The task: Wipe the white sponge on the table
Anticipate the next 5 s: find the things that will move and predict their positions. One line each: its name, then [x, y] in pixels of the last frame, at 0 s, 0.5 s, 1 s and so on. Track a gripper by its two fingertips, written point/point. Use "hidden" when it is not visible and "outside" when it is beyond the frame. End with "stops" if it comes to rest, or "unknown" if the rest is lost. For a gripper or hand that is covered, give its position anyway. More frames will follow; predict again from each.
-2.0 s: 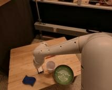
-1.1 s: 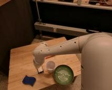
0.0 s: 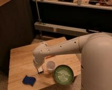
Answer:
robot's right gripper: [36, 67]/[37, 66] [36, 65]/[37, 65] [27, 61]/[33, 58] [22, 61]/[34, 54] [22, 62]/[33, 55] [22, 76]/[33, 67] [20, 84]/[31, 74] [23, 84]/[32, 74] [23, 85]/[31, 74] [24, 85]/[31, 74] [24, 86]/[30, 74]

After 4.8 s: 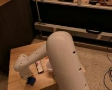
blue sponge: [29, 81] [29, 81] [30, 81] [31, 81] [31, 81] [31, 81] [31, 81] [31, 81] [29, 81] [27, 79] [29, 77]
robot's right gripper: [24, 86]/[30, 74] [24, 86]/[31, 75] [25, 84]/[30, 76] [26, 83]/[31, 76] [25, 85]/[32, 74] [24, 86]/[33, 74] [24, 87]/[32, 74] [26, 84]/[30, 77] [27, 82]/[29, 77] [24, 79]/[26, 75] [26, 76]/[29, 72]

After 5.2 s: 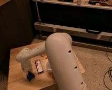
blue sponge: [30, 76] [30, 80] [27, 85] [22, 83] [25, 77] [28, 75] [29, 80] [25, 85] [22, 80] [24, 75] [30, 75]
robot's right gripper: [27, 76]/[30, 72] [27, 80]/[30, 76] [24, 87]/[27, 82] [17, 84]/[20, 80] [18, 78]/[21, 74] [25, 74]/[28, 70] [27, 80]/[29, 76] [22, 87]/[24, 83] [16, 82]/[19, 78] [20, 74]/[23, 70] [27, 73]/[30, 70]

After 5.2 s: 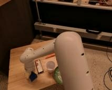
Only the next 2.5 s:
blue sponge: [32, 76] [26, 85] [19, 83] [20, 76] [22, 76] [22, 76]
robot's right gripper: [29, 75]/[32, 72] [24, 85]/[26, 81] [15, 84]/[18, 80] [18, 76]/[21, 73] [20, 75]/[23, 72] [20, 75]/[23, 72]

